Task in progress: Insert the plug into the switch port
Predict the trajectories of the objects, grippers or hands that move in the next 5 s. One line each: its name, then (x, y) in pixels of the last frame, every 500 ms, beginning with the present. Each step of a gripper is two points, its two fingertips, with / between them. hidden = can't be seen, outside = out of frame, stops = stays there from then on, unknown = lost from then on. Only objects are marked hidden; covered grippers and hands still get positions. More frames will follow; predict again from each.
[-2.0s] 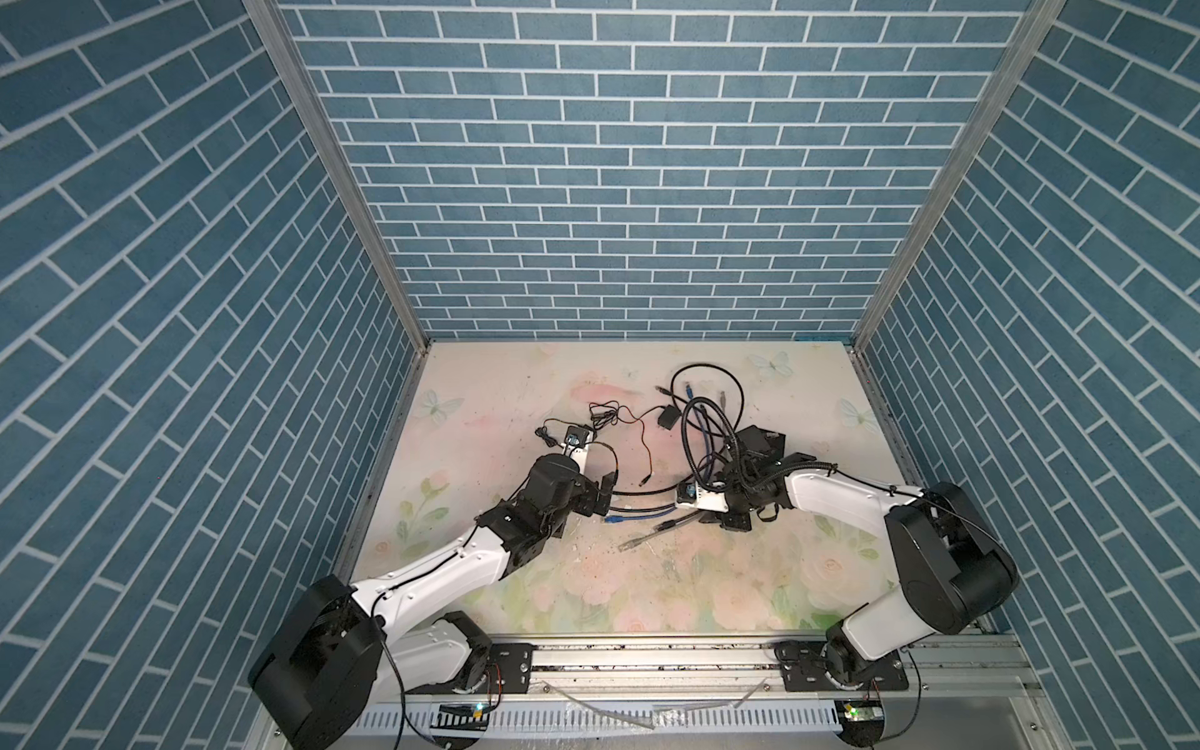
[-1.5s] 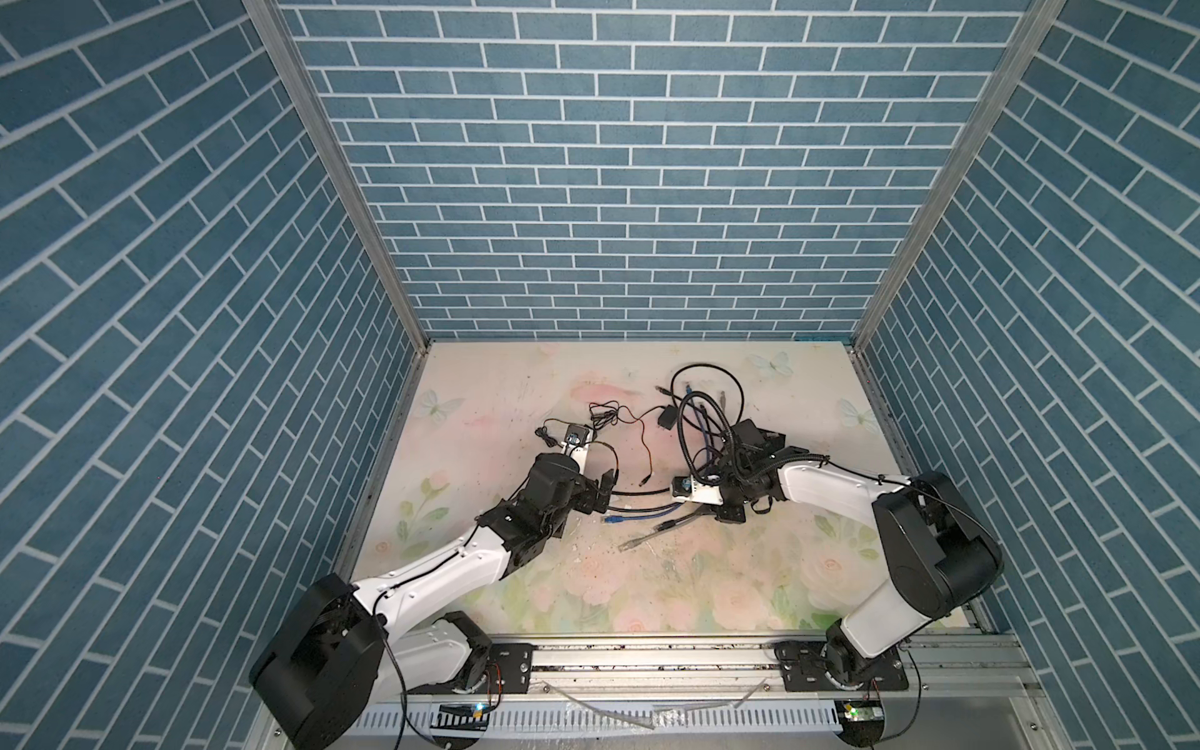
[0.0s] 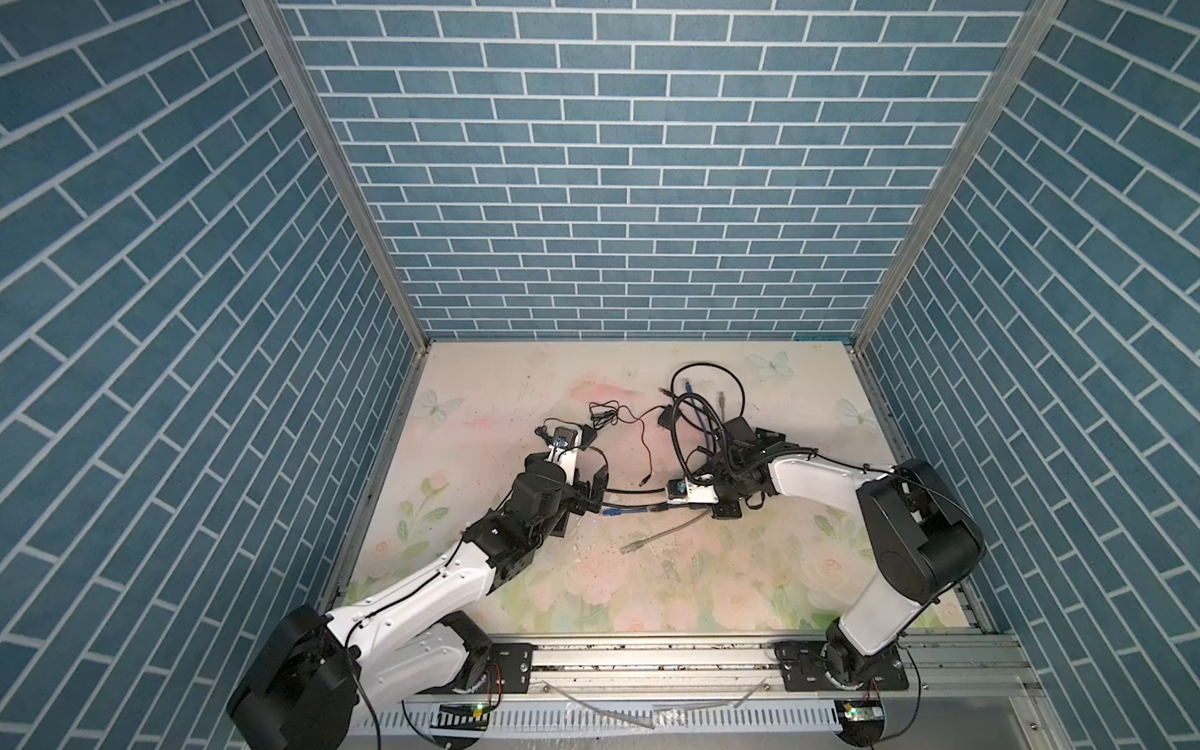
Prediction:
black network switch: (587, 495) (587, 506) (596, 512) (603, 513) (606, 508) (606, 506) (605, 507) (602, 508) stops
robot's left gripper: (558, 453)/(605, 468) (564, 464)/(607, 486) (599, 466)/(629, 507) (625, 473)/(641, 509) (634, 482)/(642, 503) (636, 493)/(639, 499) stops
robot's right gripper: (692, 508)/(692, 504) (690, 485)/(690, 482) (682, 480)/(682, 478) (675, 486)/(675, 484) (675, 485)/(675, 483) (674, 485)/(674, 483) (668, 500)/(666, 488) (654, 499)/(653, 484) (646, 487)/(645, 472) (643, 493)/(641, 477) (636, 493)/(634, 481)

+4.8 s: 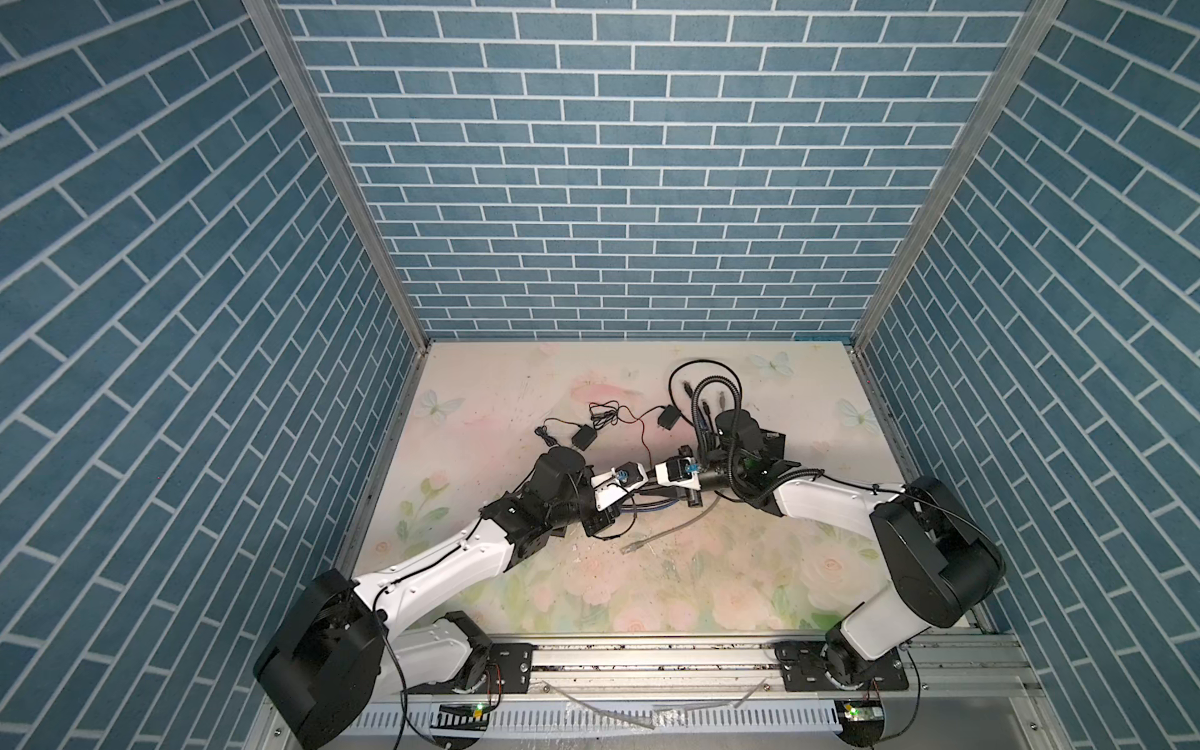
black network switch: (598, 512) (596, 514) (591, 514) (568, 502) (557, 501) stops
black ethernet cable: (698, 471) (696, 472) (693, 473) (687, 480) (682, 490) stops
robot's left gripper: (629, 489)/(632, 496) (629, 489)/(632, 496) (606, 475)/(628, 509) (539, 473)/(585, 485) (506, 496)/(553, 489) (509, 509)/(553, 498) (523, 496)/(563, 486) (528, 500)/(566, 491) stops
robot's right gripper: (640, 493)/(638, 479) (634, 491)/(633, 486) (630, 483)/(630, 478) (613, 488)/(614, 484) (602, 512)/(603, 508) (592, 521)/(593, 516) (588, 520)/(589, 516) (584, 520)/(585, 516) (580, 524)/(580, 520) stops

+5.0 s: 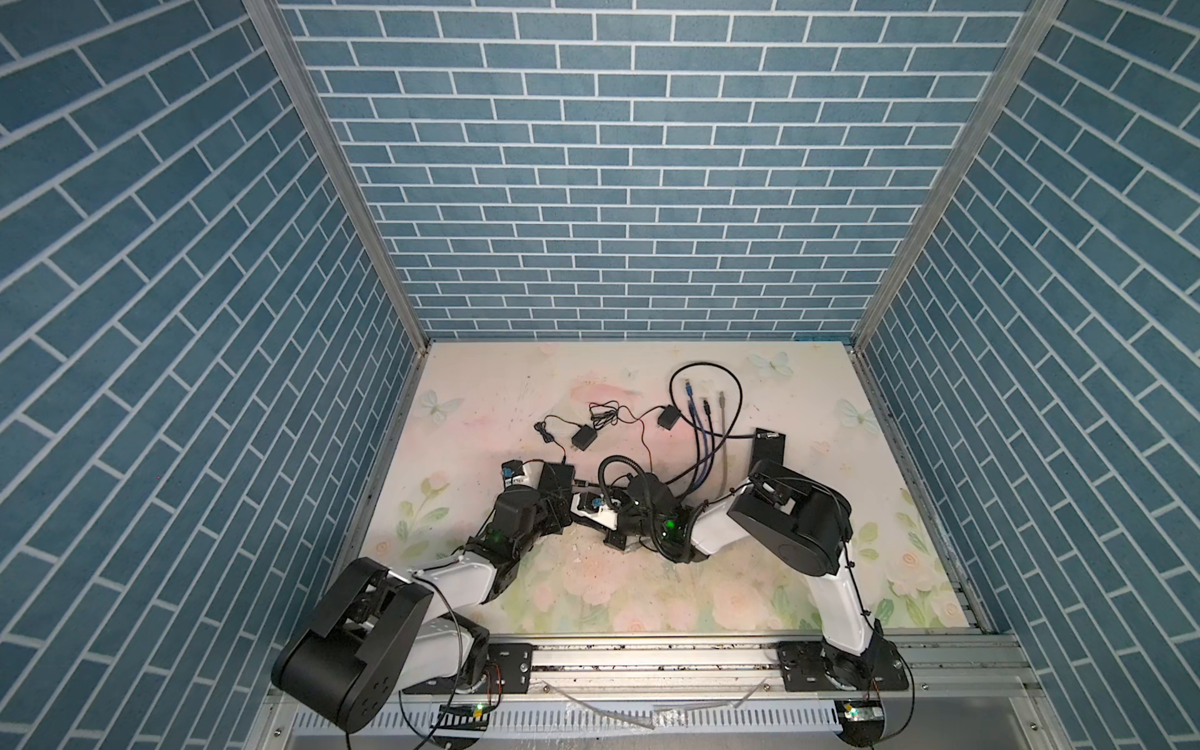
robot's left gripper: (537, 504)/(571, 494) (536, 500)/(571, 492) (536, 498)/(572, 492) (535, 498)/(571, 491) (522, 500)/(567, 492) (517, 502)/(563, 494) (518, 477)/(567, 477) (550, 468)/(598, 477) (586, 464)/(630, 482) (612, 460)/(653, 478) (630, 459)/(659, 472)
robot's right gripper: (574, 521)/(575, 516) (570, 516)/(571, 512) (568, 514)/(568, 510) (568, 512)/(569, 507) (562, 512)/(564, 503) (570, 504)/(573, 489) (618, 463)/(630, 446) (674, 445)/(692, 435) (709, 438)/(733, 434) (718, 444)/(738, 442) (726, 443)/(742, 442)

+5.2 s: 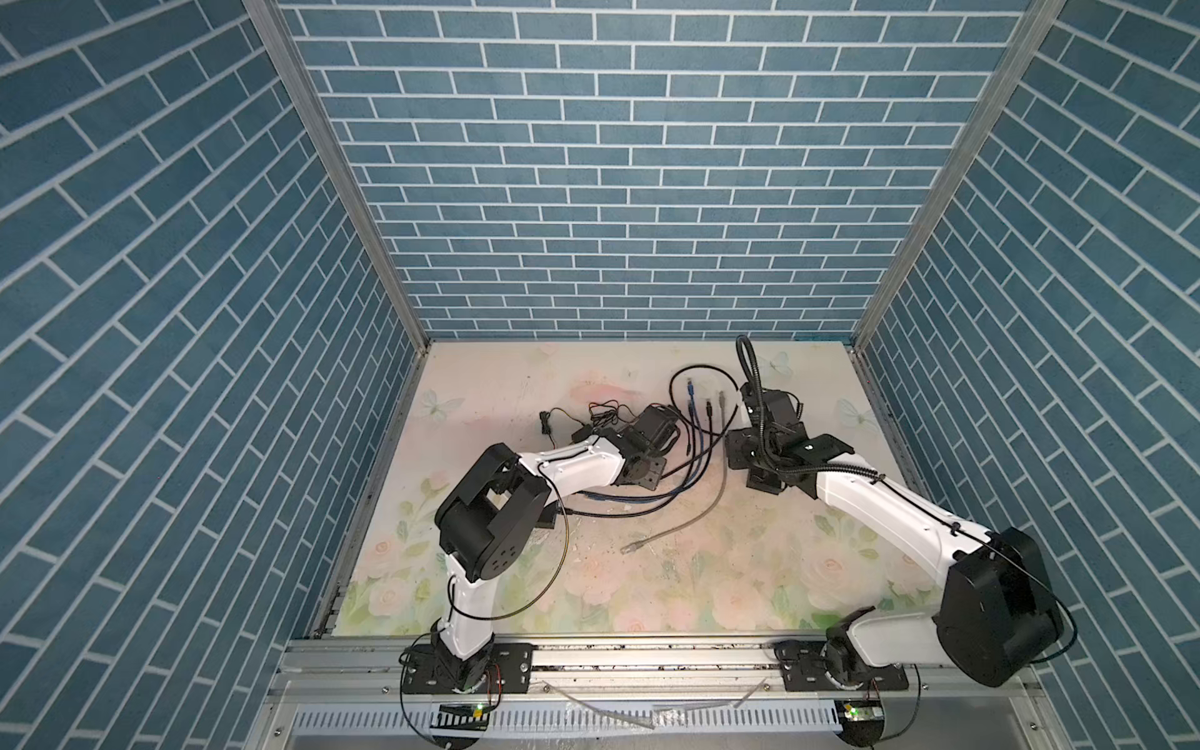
robot's left gripper: (629, 461)/(653, 472) (629, 469)/(645, 475) (639, 474)/(644, 477) (645, 467)/(648, 468) (662, 451)/(665, 452) (672, 450)/(675, 451) (681, 441)/(684, 442) (681, 443)/(684, 445) (682, 442)/(684, 443) (670, 444)/(688, 452) (674, 449)/(682, 453)
robot's right gripper: (728, 442)/(744, 441) (726, 442)/(743, 441) (724, 444)/(740, 443) (715, 439)/(731, 438) (705, 436)/(719, 437) (688, 428)/(698, 430) (683, 430)/(691, 432) (687, 420)/(694, 422) (679, 432)/(684, 434) stops

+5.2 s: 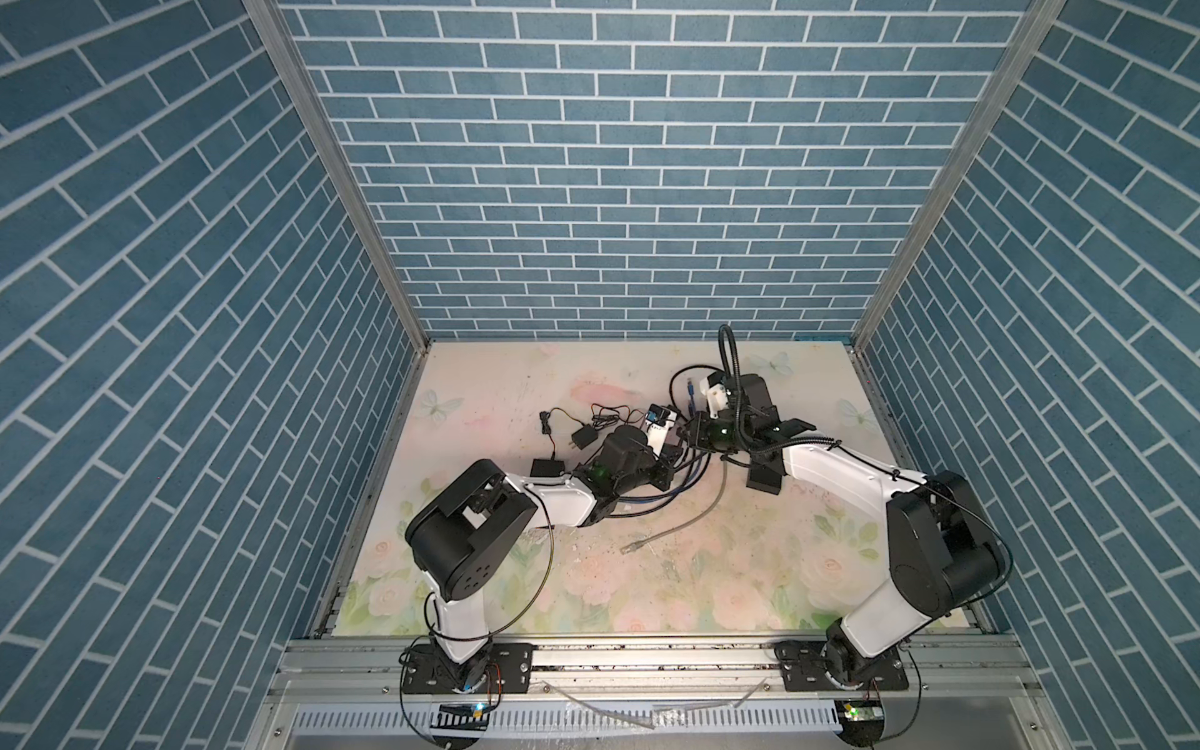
robot's left gripper: (678, 449)/(682, 451) (678, 449)/(681, 451) (678, 450)/(681, 451) (678, 450)/(681, 451) (678, 449)/(681, 451) (678, 449)/(681, 451) (677, 449)/(681, 451) (644, 449)/(683, 469) (695, 448)/(733, 473) (719, 445)/(759, 468) (738, 448)/(779, 469)
robot's right gripper: (678, 432)/(679, 432) (675, 432)/(681, 434) (677, 433)/(681, 434) (676, 434)/(680, 435) (674, 439)/(677, 440) (674, 438)/(679, 439) (676, 437)/(678, 437) (680, 423)/(682, 423) (699, 394)/(701, 394) (716, 393)/(717, 393) (734, 391)/(736, 391)

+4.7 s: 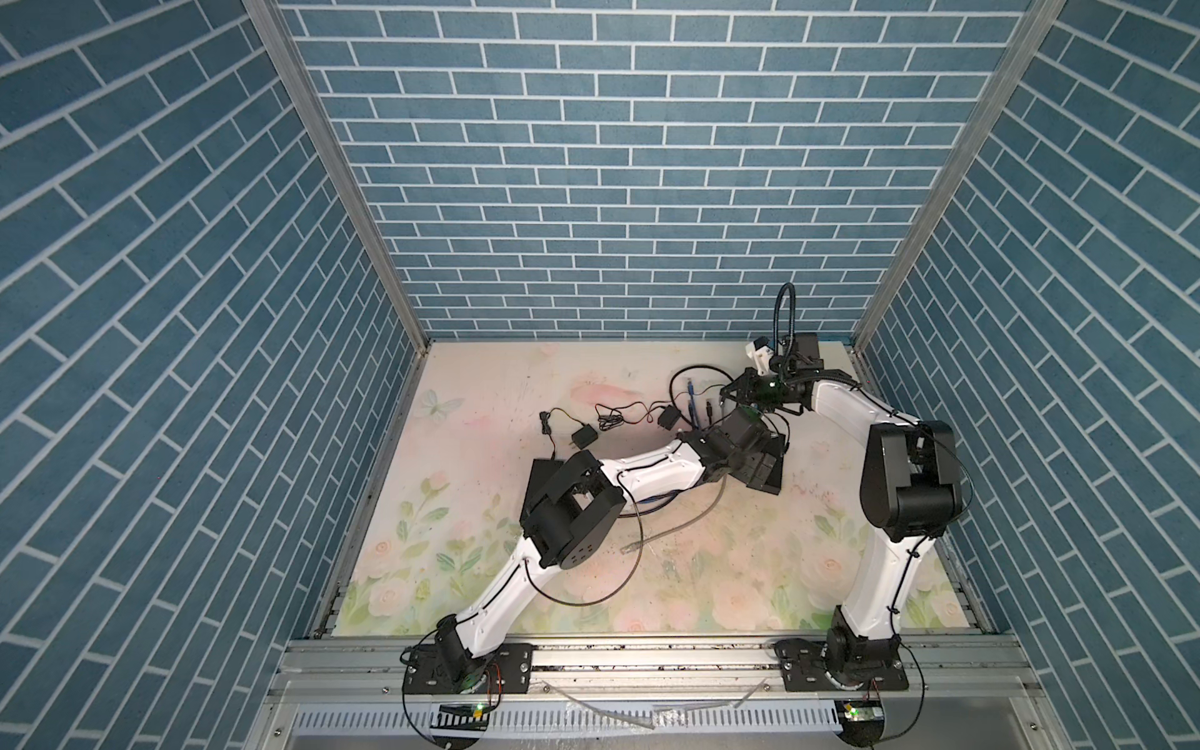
small black switch box: (767, 463) (768, 465) (765, 469) (740, 486) (709, 500) (669, 510) (645, 518) (640, 519) (635, 519) (630, 514) (649, 486)
robot's left gripper: (726, 443)/(766, 464) (741, 451)/(782, 471) (743, 462)/(776, 481) (720, 478)/(746, 498) (685, 496)/(708, 521) (627, 511)/(652, 535) (604, 517)/(640, 545) (622, 493)/(660, 515) (627, 501)/(654, 518) (620, 493)/(647, 510) (633, 460)/(658, 483)
robot's right gripper: (722, 392)/(723, 392) (739, 391)/(741, 391) (741, 391)/(743, 392) (742, 392)/(744, 393) (742, 393)/(743, 394) (728, 407)/(729, 407) (719, 409)/(721, 410) (718, 416)/(720, 417) (711, 420)/(712, 421) (700, 419)/(702, 420) (682, 407)/(684, 407)

